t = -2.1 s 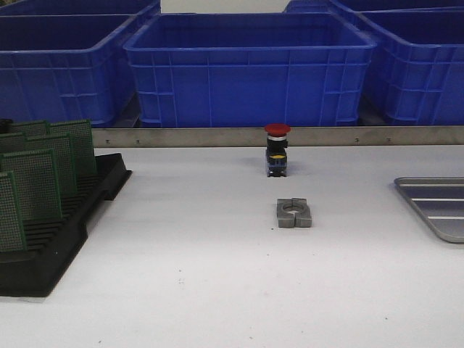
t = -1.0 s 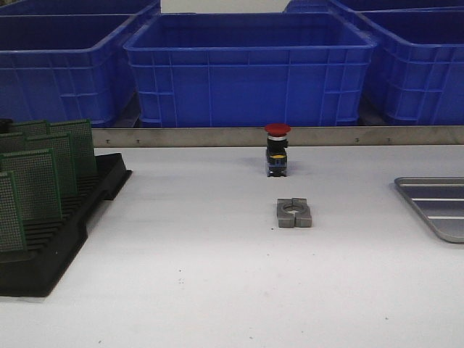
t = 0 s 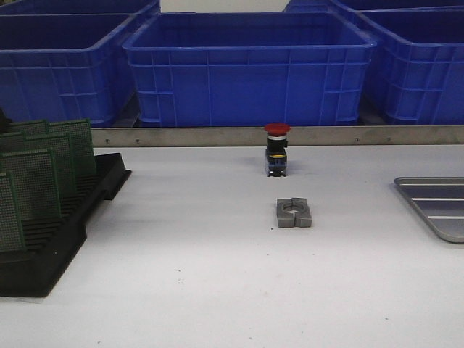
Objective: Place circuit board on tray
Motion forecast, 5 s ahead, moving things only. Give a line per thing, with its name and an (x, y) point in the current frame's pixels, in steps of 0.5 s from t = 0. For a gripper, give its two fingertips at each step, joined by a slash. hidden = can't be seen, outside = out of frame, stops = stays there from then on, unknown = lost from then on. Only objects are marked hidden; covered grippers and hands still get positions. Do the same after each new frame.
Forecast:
green circuit board: (6, 212) (6, 212) (4, 214) (84, 117) (221, 126) (241, 113) (242, 113) (242, 112) (242, 114) (299, 114) (442, 112)
left gripper: outside (0, 199)/(17, 181) (0, 205)/(0, 199) (88, 104)/(91, 99) (225, 112)/(228, 106) (244, 98)/(246, 91) (244, 98)/(246, 91) (244, 97)/(246, 91) (243, 99)/(247, 87) (235, 93)/(241, 73) (215, 72)/(227, 54)
right gripper: outside outside outside outside outside outside outside (328, 120)/(343, 93) (233, 145)/(246, 120) (293, 139)/(295, 129) (432, 127)/(434, 119)

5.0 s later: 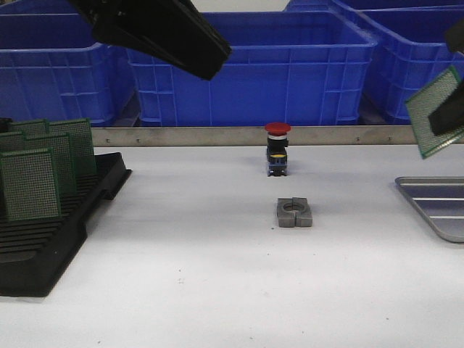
green circuit board: (442, 112) (456, 180) (452, 209) stops
green circuit board: (30, 185) (30, 185) (30, 185) (30, 185) (27, 186) (64, 145) (164, 104) (248, 89) (266, 88) (309, 97) (396, 121)
left gripper: (215, 72)/(227, 54) (215, 72)/(227, 53) (135, 87)/(152, 66) (43, 136)/(66, 109) (25, 171)/(38, 155) (69, 134)/(73, 127) (166, 87)/(170, 80) (249, 69)/(254, 61) (270, 64)/(276, 53) (275, 61)/(283, 46) (275, 62)/(285, 45)
right gripper: (432, 127)/(434, 119) (451, 142)/(453, 134) (442, 144)/(444, 135) (441, 144)/(443, 135) (438, 144)/(441, 135) (425, 125)/(427, 115) (364, 126)/(370, 98) (296, 128)/(302, 97) (271, 109)/(273, 99) (309, 113)/(310, 103) (392, 126)/(394, 118)

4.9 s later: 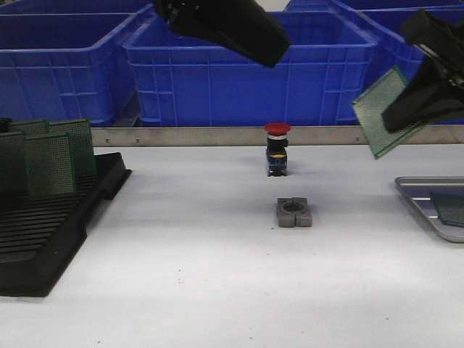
green circuit board: (392, 112) (415, 155) (438, 197) (443, 206) stops
left gripper: (276, 62)/(286, 46) (271, 60)/(281, 43) (266, 57)/(277, 40) outside outside outside outside outside outside outside outside
right gripper: (386, 125)/(388, 117) (417, 130)/(420, 122) (447, 135)/(453, 127) outside outside outside outside outside outside outside outside

